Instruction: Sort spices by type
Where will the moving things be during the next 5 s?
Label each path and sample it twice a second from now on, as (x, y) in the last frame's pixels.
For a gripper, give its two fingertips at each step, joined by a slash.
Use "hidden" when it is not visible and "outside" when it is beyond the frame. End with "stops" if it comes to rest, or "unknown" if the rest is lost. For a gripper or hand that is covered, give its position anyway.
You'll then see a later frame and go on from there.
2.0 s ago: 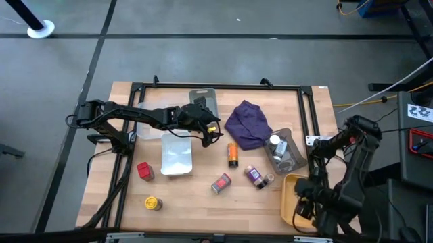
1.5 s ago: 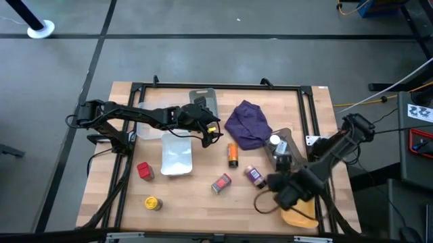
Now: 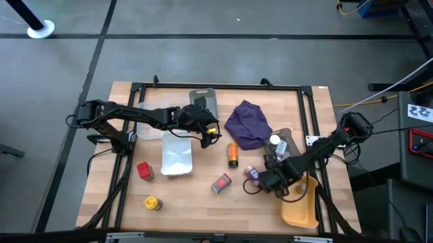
robot's left gripper: (219, 122)/(221, 135) (219, 122)/(221, 135) (219, 122)/(221, 135) (219, 122)/(221, 135) (219, 122)/(222, 135) (220, 124)/(222, 138) (224, 128)/(225, 142) (238, 139)/(234, 155) (241, 151)/(231, 164) (237, 157)/(225, 164) (240, 156)/(228, 160)
robot's right gripper: (270, 181)/(267, 170) (269, 181)/(267, 173) (272, 181)/(270, 172) (286, 193)/(287, 184) (294, 194)/(296, 185) (292, 193)/(294, 184) (292, 194)/(294, 184) (295, 191)/(297, 180) (296, 192)/(298, 181) (290, 190)/(294, 180) (283, 184)/(287, 174)

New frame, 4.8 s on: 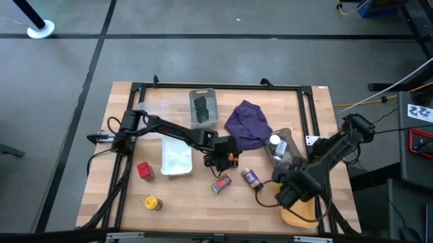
orange spice bottle with black cap: (233, 155) hidden hidden hidden hidden hidden hidden (186, 97) (185, 98) stops
robot's left gripper: (238, 157)/(226, 162) (241, 157)/(229, 160) (236, 158)/(228, 160) (238, 151)/(232, 155) (235, 138)/(232, 146) (225, 124)/(226, 133) (201, 105)/(205, 114) (183, 90)/(190, 95) (184, 94)/(190, 98) stops
robot's right gripper: (285, 185)/(289, 175) (282, 186)/(286, 176) (282, 187)/(286, 176) (284, 187)/(287, 176) (285, 175)/(287, 165) (276, 165)/(278, 154) (276, 164)/(277, 154) (273, 165)/(275, 155) (269, 165)/(271, 155) stops

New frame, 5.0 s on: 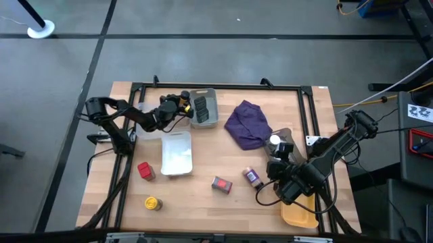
robot's left gripper: (183, 96)/(190, 99) (183, 96)/(191, 100) (183, 97)/(192, 101) (180, 96)/(189, 100) (178, 89)/(187, 92) (203, 102)/(206, 112) (240, 137)/(237, 151) (259, 164)/(253, 175) (261, 174)/(254, 184) (254, 172)/(249, 183) (249, 169)/(244, 180)
robot's right gripper: (269, 166)/(271, 155) (269, 166)/(271, 155) (269, 166)/(271, 155) (269, 168)/(270, 157) (268, 168)/(270, 157) (269, 170)/(270, 159) (274, 163)/(277, 152) stops

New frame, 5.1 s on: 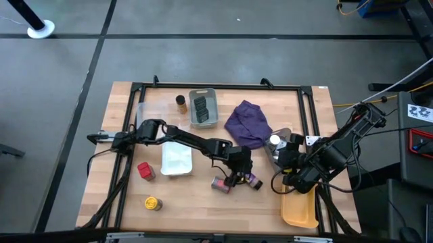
purple spice bottle with black cap: (251, 180) (250, 180) (253, 177) (262, 167) (258, 150) (250, 133) (247, 125) (250, 131) (253, 136) (254, 141) (254, 143)
robot's left gripper: (249, 169)/(244, 180) (246, 171)/(243, 178) (248, 170)/(246, 177) (256, 160)/(254, 168) (252, 143)/(251, 150) (240, 124)/(240, 132) (242, 121)/(241, 129) (246, 129)/(245, 138) (246, 132)/(245, 141) (247, 132)/(245, 142) (247, 136)/(244, 146)
robot's right gripper: (275, 162)/(277, 151) (275, 162)/(277, 151) (273, 169)/(275, 157) (271, 166)/(273, 154) (271, 163)/(275, 152) (274, 143)/(280, 132) (272, 135)/(278, 125) (267, 141)/(271, 130) (265, 146)/(269, 135) (263, 148)/(268, 134) (260, 154)/(263, 138)

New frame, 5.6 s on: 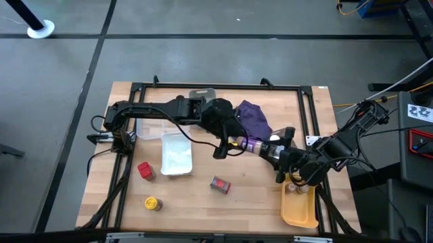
purple spice bottle with black cap: (254, 146) (251, 143) (247, 140) (233, 126) (213, 109) (193, 101) (184, 105) (181, 109) (181, 111) stops
robot's left gripper: (247, 138)/(244, 148) (247, 138)/(243, 150) (247, 140)/(243, 151) (239, 133)/(238, 139) (202, 105)/(203, 112) (187, 97)/(190, 103) (186, 104)/(190, 108) (183, 106)/(187, 110) (185, 108)/(189, 112) (186, 106)/(191, 110) (186, 109)/(191, 113)
robot's right gripper: (259, 154)/(262, 143) (253, 152)/(255, 140) (247, 147)/(248, 136) (246, 146)/(248, 132) (251, 143)/(253, 128) (260, 139)/(262, 124) stops

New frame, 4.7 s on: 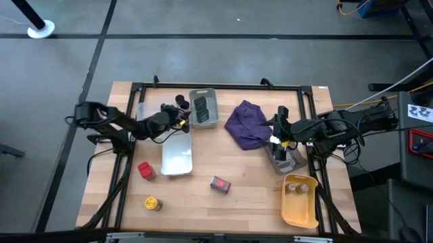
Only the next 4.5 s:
purple spice bottle with black cap: (183, 112) (183, 114) (183, 118) (182, 119) stops
robot's left gripper: (187, 108)/(191, 112) (186, 109)/(192, 114) (186, 109)/(192, 114) (187, 111)/(192, 117) (182, 112)/(188, 116) (182, 111)/(188, 115) (182, 110)/(188, 114) (180, 105)/(186, 109) (185, 107)/(189, 115) (165, 132)/(169, 136)

